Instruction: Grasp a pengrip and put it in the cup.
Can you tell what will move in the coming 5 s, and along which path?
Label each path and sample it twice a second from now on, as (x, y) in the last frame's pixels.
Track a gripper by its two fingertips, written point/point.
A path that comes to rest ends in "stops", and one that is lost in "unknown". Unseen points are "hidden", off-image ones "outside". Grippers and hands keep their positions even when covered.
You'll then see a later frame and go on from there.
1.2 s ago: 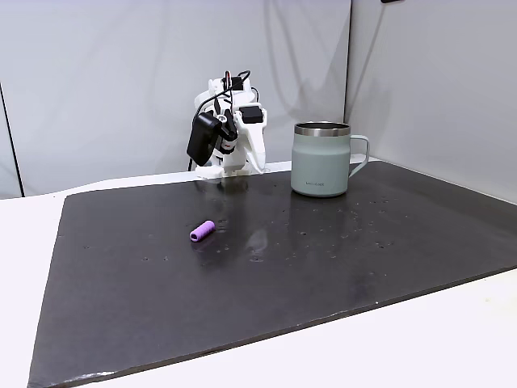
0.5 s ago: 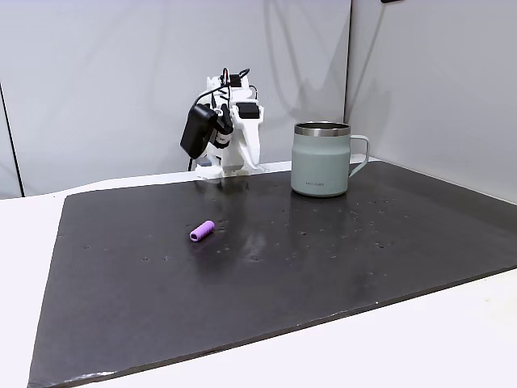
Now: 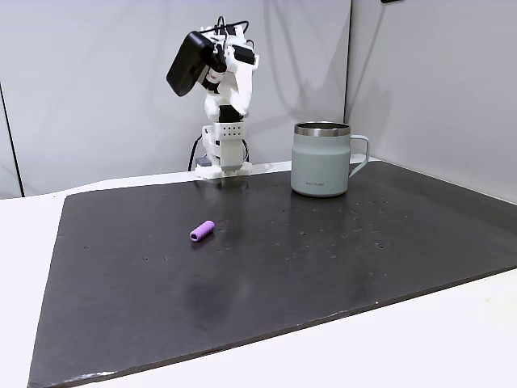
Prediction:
purple pen grip: (202, 231) (202, 231) (202, 231) (202, 231) (202, 231) (202, 231) (196, 229) (218, 193) (274, 123) (309, 98) hidden
white robot gripper: (241, 115)/(245, 113) (210, 96)/(215, 93) (185, 123)/(197, 117) (180, 164)/(212, 155) (194, 209)/(228, 206) (192, 230)/(220, 231) (189, 231)/(205, 232) (214, 195)/(222, 194) (269, 125)/(277, 123) (304, 102)/(313, 97) (313, 109)/(335, 99)

